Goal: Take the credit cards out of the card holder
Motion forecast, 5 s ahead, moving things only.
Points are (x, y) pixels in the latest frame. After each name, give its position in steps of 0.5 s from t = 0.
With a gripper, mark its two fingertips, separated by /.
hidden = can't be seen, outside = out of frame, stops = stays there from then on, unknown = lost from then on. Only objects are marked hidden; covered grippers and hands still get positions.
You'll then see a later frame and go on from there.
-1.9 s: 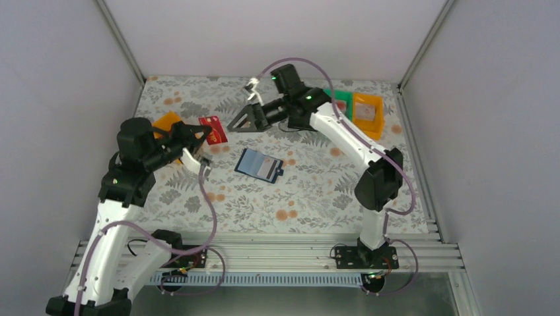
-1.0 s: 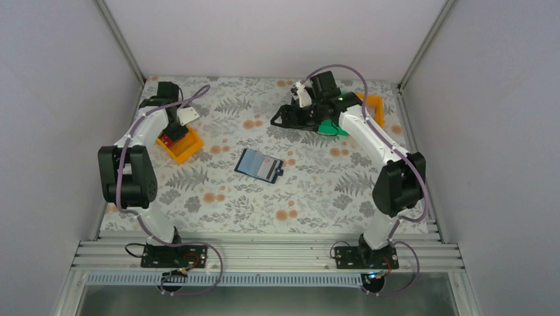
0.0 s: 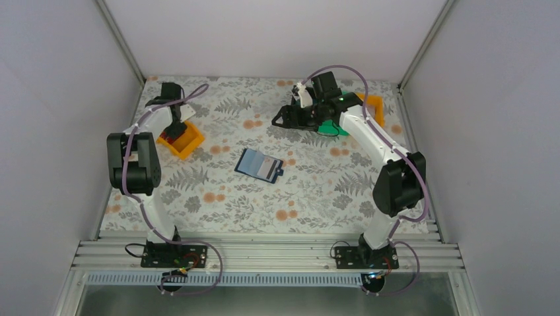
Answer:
blue card holder: (259, 165) (259, 165) (259, 165) (259, 165) (259, 165) (259, 166) (258, 166) (261, 150) (264, 125) (265, 117) (264, 114)
white credit card: (269, 168) (269, 168) (269, 168) (269, 168) (269, 168) (269, 168) (267, 168) (268, 154) (269, 133) (270, 127) (271, 125)
robot's left gripper: (165, 123)/(175, 133) (169, 125)/(179, 136) (165, 121)/(179, 135) (162, 117)/(181, 132) (168, 84)/(190, 98) (247, 155)/(260, 168) (253, 161)/(258, 164) (254, 157)/(254, 157) (256, 119)/(256, 119) (255, 120)/(255, 120) (235, 95)/(242, 108)
robot's right gripper: (273, 122)/(292, 124) (274, 122)/(293, 124) (274, 124)/(293, 126) (275, 124)/(294, 126) (280, 144)/(292, 146) (277, 172)/(290, 174) (273, 171)/(285, 173) (280, 156)/(297, 159) (275, 137)/(285, 127) (276, 131)/(282, 120) (276, 127)/(276, 126)

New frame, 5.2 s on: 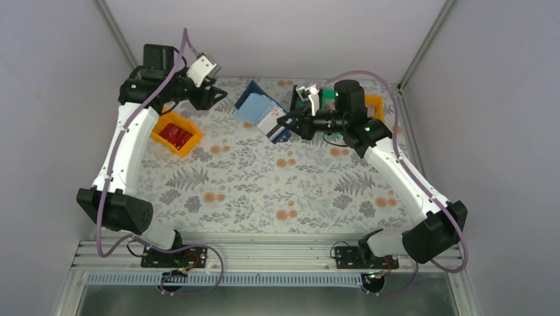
blue card holder: (263, 113) (261, 116) (259, 119) (259, 120) (260, 120) (262, 120) (258, 118) (256, 118) (255, 118) (257, 119) (263, 124)
white credit card: (272, 123) (266, 126) (261, 128) (259, 128) (261, 127) (264, 126) (258, 124) (256, 125) (255, 126) (249, 122) (230, 103)
robot's left gripper: (216, 82)/(227, 94) (260, 115)/(260, 128) (258, 117)/(260, 127) (251, 119)/(253, 126) (253, 122)/(253, 130) (257, 124)/(257, 124) (250, 120)/(250, 120) (250, 121)/(250, 124) (248, 122)/(248, 122) (241, 117)/(241, 117) (218, 96)/(218, 96)
robot's right gripper: (278, 120)/(278, 119) (272, 116)/(273, 116) (262, 126)/(263, 126) (264, 127)/(265, 126) (264, 124)/(264, 124) (265, 124)/(265, 123) (264, 135)/(267, 124) (263, 129)/(264, 128) (264, 130)/(265, 129) (267, 129)/(267, 128) (276, 130)/(276, 130)

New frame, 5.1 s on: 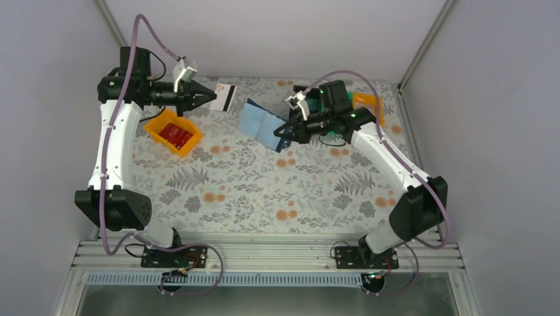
blue card holder: (265, 126) (264, 147) (264, 168) (263, 176) stops
white credit card: (223, 97) (236, 100) (250, 103) hidden (275, 35) (278, 37) (288, 41) (312, 67) (349, 111) (370, 112) (367, 108)
robot's left gripper: (216, 95)/(216, 95) (226, 108)/(226, 108) (241, 109)/(241, 109) (259, 83)/(259, 83) (270, 42)/(270, 42) (283, 48)/(283, 48) (285, 51)/(284, 51) (261, 48)/(266, 84) (218, 100)/(234, 126) (216, 114)/(232, 137) (218, 120)/(234, 142)
robot's right gripper: (275, 132)/(276, 132) (271, 176)/(275, 177) (285, 113)/(306, 107) (296, 85)/(311, 62) (294, 42)/(309, 45) (299, 31)/(300, 43) (298, 37)/(298, 38) (328, 63)/(329, 64) (365, 105)/(365, 105) (383, 110)/(383, 110) (378, 101)/(378, 101)

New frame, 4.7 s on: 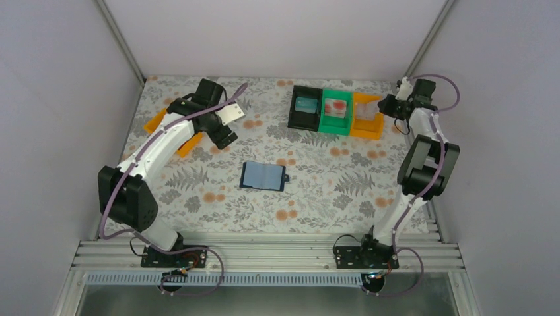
robot's left gripper: (217, 118)/(233, 140) (218, 121)/(234, 142) (220, 123)/(235, 144) (220, 124)/(235, 144) (220, 124)/(235, 145) (227, 157)/(240, 173) (234, 173)/(244, 184) (242, 176)/(250, 184) (245, 177)/(251, 182) (246, 177)/(251, 182) (206, 132)/(224, 142)
robot's right gripper: (380, 103)/(380, 103) (376, 98)/(376, 98) (371, 98)/(371, 98) (366, 94)/(374, 100) (366, 88)/(379, 96) (366, 68)/(375, 77) (287, 114)/(297, 117) (270, 177)/(279, 178) (261, 175)/(270, 176) (273, 161)/(285, 163) (339, 123)/(360, 133)

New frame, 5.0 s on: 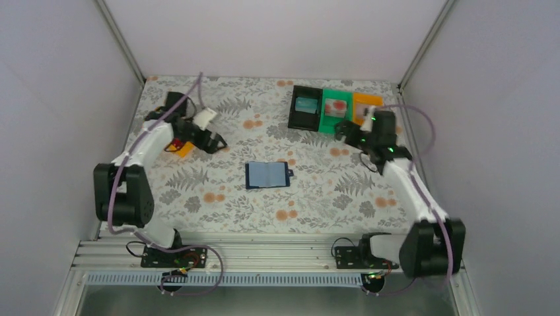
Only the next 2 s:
robot's left gripper: (209, 135)/(227, 146) (155, 95)/(185, 96) (170, 136)/(196, 138) (173, 129)/(199, 134) (168, 125)/(195, 130)
robot's right gripper: (334, 125)/(355, 134) (368, 139)/(392, 151) (363, 139)/(388, 147) (351, 135)/(376, 138) (346, 134)/(372, 134)

